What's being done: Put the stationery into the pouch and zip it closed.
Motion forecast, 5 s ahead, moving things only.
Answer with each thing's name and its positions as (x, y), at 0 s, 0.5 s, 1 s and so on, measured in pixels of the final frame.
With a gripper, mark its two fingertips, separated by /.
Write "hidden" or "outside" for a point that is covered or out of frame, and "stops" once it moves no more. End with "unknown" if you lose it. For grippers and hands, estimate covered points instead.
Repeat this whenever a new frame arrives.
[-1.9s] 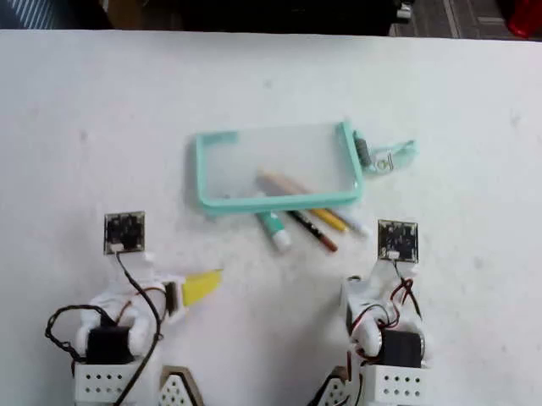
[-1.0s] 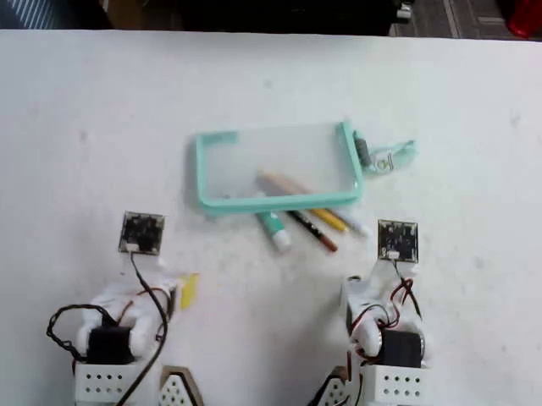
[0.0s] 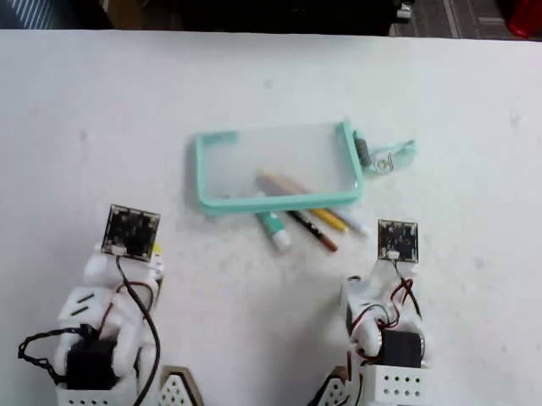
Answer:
clear pouch with teal zipper: (278, 167) (278, 167) (278, 167) (278, 167) (278, 167) (278, 167) (280, 167) (281, 167) (275, 155) (266, 135) (256, 115)
left gripper: (151, 243)/(158, 244) (166, 209)/(171, 210) (180, 174)/(185, 176) (195, 181)/(216, 186) (205, 185)/(231, 190) (207, 185)/(229, 190) (208, 186)/(229, 190) (208, 186)/(229, 190) (204, 183)/(227, 187) (198, 178)/(222, 183) (191, 173)/(217, 178)
right gripper: (366, 276)/(373, 276) (386, 249)/(399, 252) (406, 222)/(425, 228) (385, 232)/(408, 233) (371, 200)/(396, 198) (357, 149)/(381, 148) (351, 142)/(369, 141) (353, 144)/(364, 143) (342, 121)/(351, 119) (322, 81)/(332, 77) (303, 41)/(314, 36)

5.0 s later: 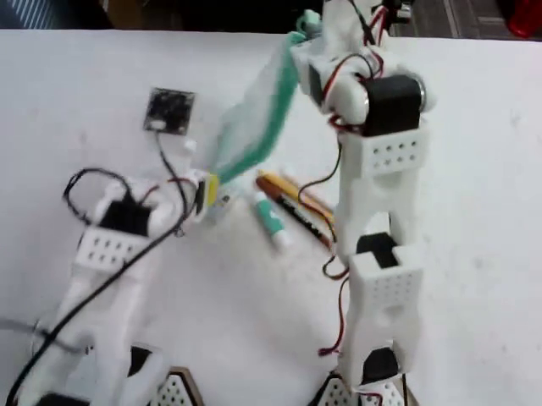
clear pouch with teal zipper: (256, 115) (263, 124) (256, 127) (202, 159) (242, 201) (263, 242) (260, 267) (270, 273) (276, 283) (282, 271) (281, 238)
green and white glue stick: (271, 222) (271, 222) (271, 222) (271, 222) hidden hidden hidden hidden (264, 219) (259, 217) (259, 216)
left gripper: (191, 173)/(217, 178) (146, 177)/(180, 178) (147, 176)/(191, 178) (123, 163)/(177, 169) (155, 197)/(203, 215) (172, 220)/(218, 250) (188, 229)/(227, 269) (233, 235)/(252, 287) (282, 250)/(289, 308) (288, 238)/(304, 293) (261, 211)/(295, 251)
right gripper: (303, 41)/(314, 36) (257, 47)/(268, 42) (251, 52)/(263, 47) (217, 89)/(230, 81) (237, 143)/(250, 136) (250, 199)/(262, 190) (259, 246)/(271, 235) (277, 277)/(288, 263) (284, 286)/(295, 271) (293, 263)/(305, 249) (294, 218)/(306, 205)

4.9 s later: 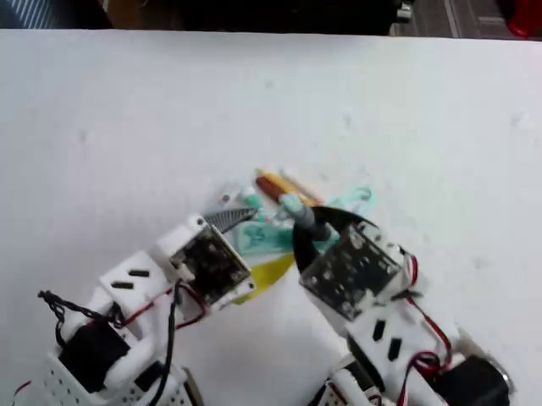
clear pouch with teal zipper: (280, 240) (282, 230) (271, 224) (249, 226) (237, 228) (231, 229) (236, 225) (242, 221) (248, 218) (231, 204) (200, 183)
green and white glue stick: (259, 217) (258, 215) hidden hidden hidden hidden hidden hidden (247, 189) stops
left gripper: (259, 211)/(296, 253) (268, 213)/(291, 242) (256, 206)/(278, 227) (224, 206)/(257, 221) (218, 209)/(242, 219) (219, 212)/(233, 218) (222, 212)/(237, 218) (225, 217)/(239, 223) (229, 221)/(240, 227) (206, 211)/(219, 214) (165, 191)/(184, 189)
right gripper: (296, 222)/(308, 208) (287, 203)/(299, 191) (271, 184)/(283, 174) (256, 179)/(268, 171) (243, 190)/(254, 181) (236, 196)/(248, 188) (254, 173)/(266, 166) (273, 165)/(284, 158) (292, 156)/(303, 150) (303, 155)/(319, 148) (308, 158)/(333, 150)

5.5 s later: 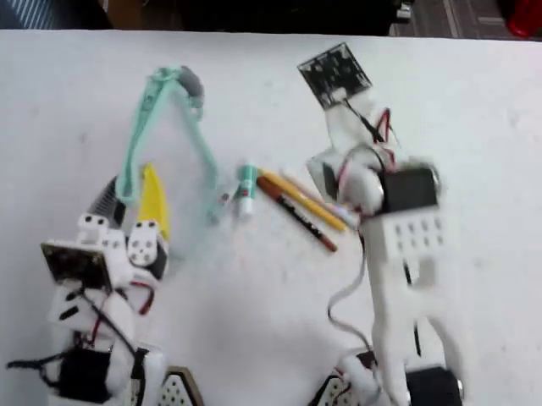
clear pouch with teal zipper: (169, 162) (171, 156) (183, 158) (184, 157) (184, 155) (185, 154) (185, 154) (185, 154) (188, 154) (191, 153) (193, 153)
pink and white pen: (326, 204) (326, 204) (326, 204) (326, 202) (327, 199) (328, 196) (329, 194) (330, 193) (332, 177) (334, 160) (318, 139)
left gripper: (124, 171)/(149, 163) (134, 166)/(156, 160) (146, 164)/(185, 164) (147, 169)/(186, 168) (148, 171)/(188, 168) (149, 172)/(190, 168) (149, 172)/(190, 168) (149, 172)/(190, 168) (153, 173)/(194, 173) (158, 175)/(199, 177) (161, 176)/(202, 180)
right gripper: (313, 162)/(347, 152) (310, 174)/(337, 164) (294, 184)/(321, 172) (293, 189)/(315, 176) (295, 184)/(313, 173) (298, 179)/(312, 170) (305, 177)/(315, 170) (311, 175)/(318, 170) (315, 157)/(323, 152) (319, 139)/(327, 134) (303, 117)/(314, 112)

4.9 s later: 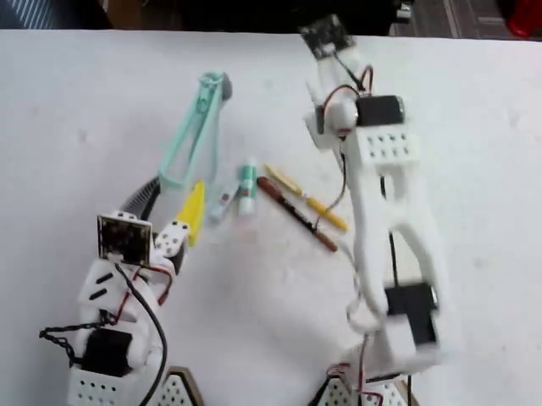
pink and white pen: (335, 147) (248, 105) (177, 77) (182, 104) (195, 124) hidden hidden hidden hidden hidden hidden
yellow pen: (307, 198) (307, 198) (307, 198) (307, 198) hidden (307, 198) (307, 198) (306, 198) (305, 198) (318, 190) (322, 152)
right gripper: (322, 124)/(330, 120) (230, 86)/(247, 79) (156, 62)/(178, 52) (163, 91)/(184, 81) (221, 96)/(255, 84) (294, 114)/(335, 104) (298, 190)/(325, 179) (290, 199)/(314, 186) (294, 197)/(308, 188) (310, 183)/(319, 179) (312, 143)/(324, 140)

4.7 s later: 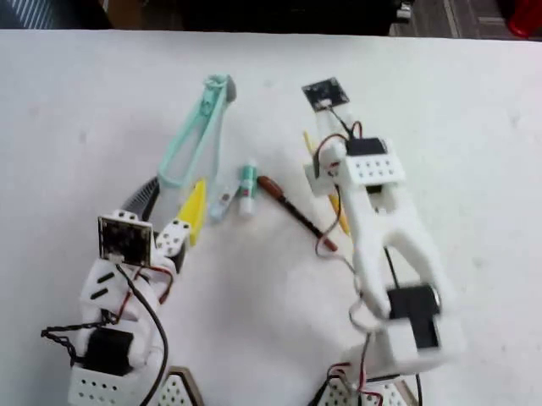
yellow pen: (327, 185) (319, 129) (245, 101) (180, 82) (175, 98) (190, 114) (193, 126) hidden hidden hidden hidden
right gripper: (318, 176)/(327, 173) (307, 121)/(322, 118) (232, 97)/(248, 89) (164, 77)/(181, 68) (161, 91)/(177, 83) (177, 109)/(193, 100) (180, 121)/(195, 112) (176, 126)/(205, 104) (217, 132)/(255, 106) (289, 140)/(326, 124) (282, 192)/(309, 177)

